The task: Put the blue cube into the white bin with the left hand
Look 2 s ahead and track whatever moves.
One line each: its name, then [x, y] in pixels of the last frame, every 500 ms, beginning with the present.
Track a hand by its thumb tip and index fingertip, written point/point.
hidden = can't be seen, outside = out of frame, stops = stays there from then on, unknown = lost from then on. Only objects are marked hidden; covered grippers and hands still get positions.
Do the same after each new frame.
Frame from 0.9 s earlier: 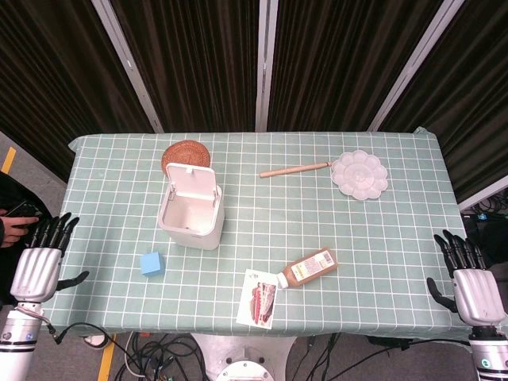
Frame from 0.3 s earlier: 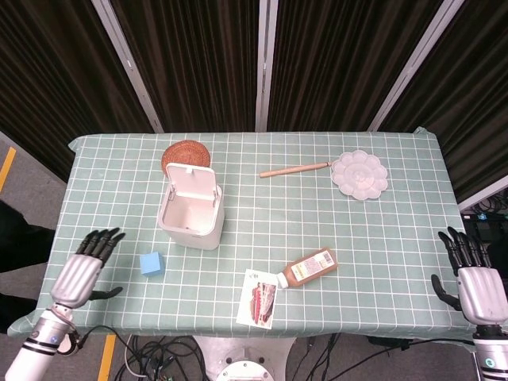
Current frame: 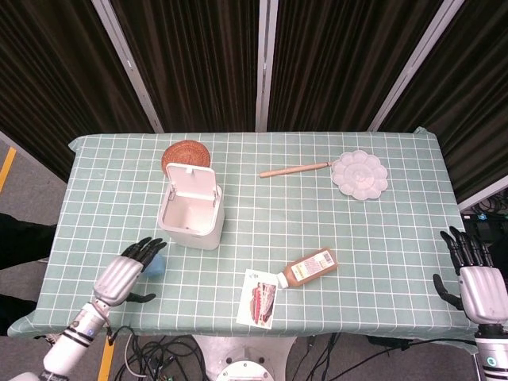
blue cube: [152, 264] [152, 264] [149, 269] [123, 238] [159, 218]
left robot hand: [155, 296]/[166, 243] [159, 287]/[168, 244] [158, 278]/[157, 262] [136, 244]/[131, 228] [171, 224]/[168, 208]

